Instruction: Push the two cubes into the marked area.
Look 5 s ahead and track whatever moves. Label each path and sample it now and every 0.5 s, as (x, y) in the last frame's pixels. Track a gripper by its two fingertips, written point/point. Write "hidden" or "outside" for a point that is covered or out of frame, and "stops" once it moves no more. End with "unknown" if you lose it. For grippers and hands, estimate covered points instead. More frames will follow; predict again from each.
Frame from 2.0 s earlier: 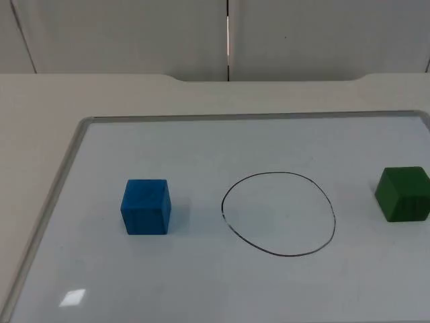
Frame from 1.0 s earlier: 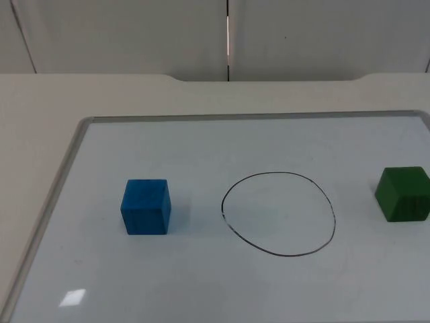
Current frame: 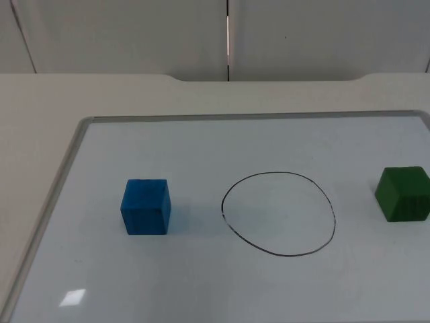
blue cube: (146, 207) (146, 207) (146, 207) (146, 207) (146, 207) (146, 207) (146, 207) (156, 207) (160, 206) (174, 210) (181, 213)
robot's left gripper: outside outside (72, 127)/(72, 127) (112, 149)/(112, 149) (87, 193)/(87, 193) (111, 209)/(111, 209) (119, 209)/(119, 209) (132, 211)/(132, 211) (136, 199)/(136, 199) (150, 203)/(150, 203) (156, 212)/(156, 212)

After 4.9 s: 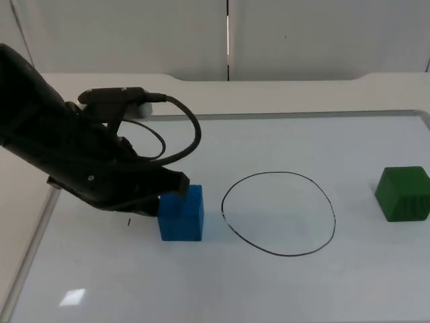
blue cube: (181, 213) (182, 214) (193, 213) (208, 210) (217, 209) (225, 210) (233, 210) (245, 211) (254, 212) (262, 212) (266, 213)
robot's left gripper: (155, 210)/(155, 210) (158, 232)/(158, 232) (170, 228)/(170, 228) (185, 209)/(185, 209) (190, 216)/(190, 216) (197, 213)/(197, 213) (207, 212)/(207, 212) (222, 211)/(222, 211) (232, 215)/(232, 215) (238, 207)/(238, 207) (241, 216)/(241, 216)

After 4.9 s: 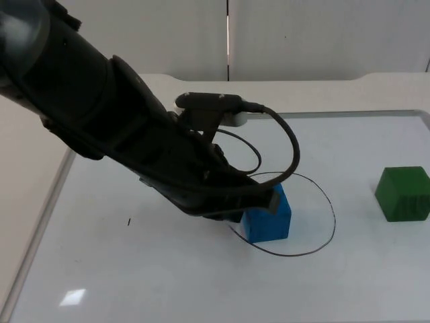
robot's left gripper: (241, 216)/(241, 216) (243, 218)/(243, 218) (216, 124)/(216, 124) outside outside outside outside outside outside outside outside

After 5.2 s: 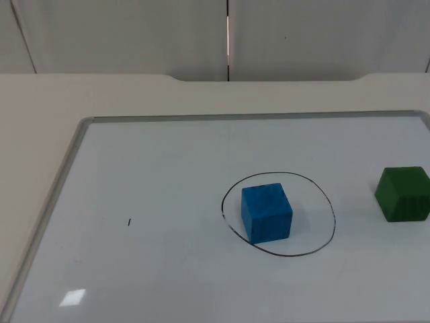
green cube: (404, 194) (404, 194) (404, 194) (404, 194) (404, 194) (404, 194) (400, 195) (392, 196) (387, 196) (362, 199) (359, 199)
robot's right gripper: outside outside outside outside outside outside outside outside outside (414, 194)/(414, 194) (411, 196)/(411, 196)

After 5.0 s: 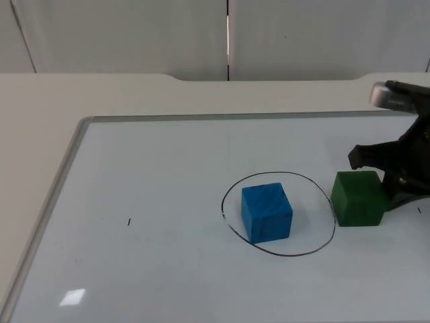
green cube: (359, 199) (346, 199) (332, 200) (316, 203) (312, 203) stops
robot's right gripper: (411, 196)/(411, 196) (387, 192)/(387, 192) (385, 190)/(385, 190) (362, 188)/(362, 188) (361, 187)/(361, 187) (375, 124)/(375, 124) outside outside outside outside outside

